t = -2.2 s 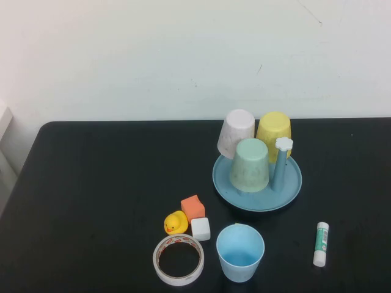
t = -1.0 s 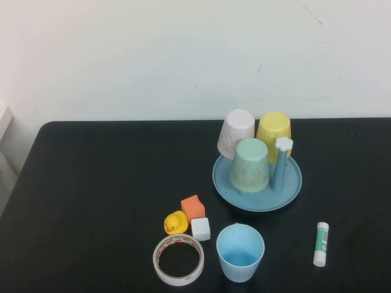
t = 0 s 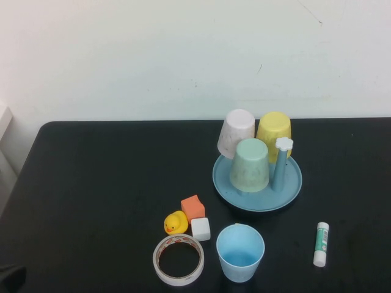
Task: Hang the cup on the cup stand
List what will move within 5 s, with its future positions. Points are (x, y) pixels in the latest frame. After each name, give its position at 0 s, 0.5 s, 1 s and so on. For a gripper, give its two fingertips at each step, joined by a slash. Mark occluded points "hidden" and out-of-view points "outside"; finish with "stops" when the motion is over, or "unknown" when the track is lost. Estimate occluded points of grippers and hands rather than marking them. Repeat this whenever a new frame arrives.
light blue plastic cup: (240, 252) (240, 252) (240, 252) (240, 253) (242, 251) (238, 238) (204, 201) (186, 180) (178, 171) (170, 161) (166, 159)
robot's left gripper: (26, 271)/(26, 271) (99, 227)/(99, 227) (203, 229)/(205, 232) (226, 239)/(250, 258) (237, 255)/(238, 257) (245, 246)/(245, 246) (194, 213)/(195, 214) (157, 143)/(158, 144) stops
robot's right gripper: outside outside outside outside outside outside outside outside (300, 188)/(303, 217) (209, 134)/(217, 176) (164, 121)/(174, 164)

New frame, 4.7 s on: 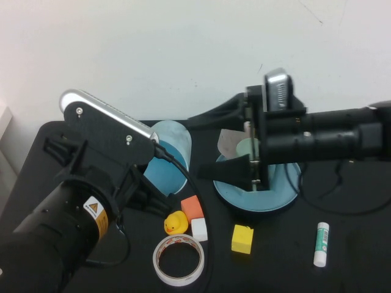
light blue plastic cup: (167, 157) (166, 161) (166, 164) (188, 138) (226, 107) (268, 109) (292, 114) (289, 122) (288, 136) (289, 152) (286, 162)
robot's left gripper: (154, 143)/(155, 143) (154, 143)/(155, 143) (153, 142)/(158, 145) (145, 135)/(171, 152) (129, 134)/(132, 136) (121, 200)/(121, 200) (121, 201)/(121, 201) (121, 201)/(121, 201) (119, 201)/(119, 201) (89, 216)/(89, 216) (14, 289)/(14, 289)
robot's right gripper: (189, 125)/(198, 168) (155, 124)/(166, 168) (151, 127)/(162, 166) (171, 115)/(180, 152) (226, 69)/(230, 89) (261, 140)/(264, 118) (273, 115)/(287, 96) (269, 125)/(283, 107) (269, 138)/(283, 121) (273, 142)/(290, 125) (296, 94)/(296, 93)

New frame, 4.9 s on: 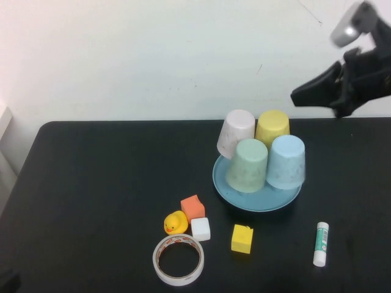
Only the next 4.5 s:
robot's left gripper: (22, 275)/(22, 275) outside outside outside outside outside outside outside outside outside
robot's right gripper: (294, 102)/(295, 100) (325, 42)/(326, 41) outside outside outside outside outside stops

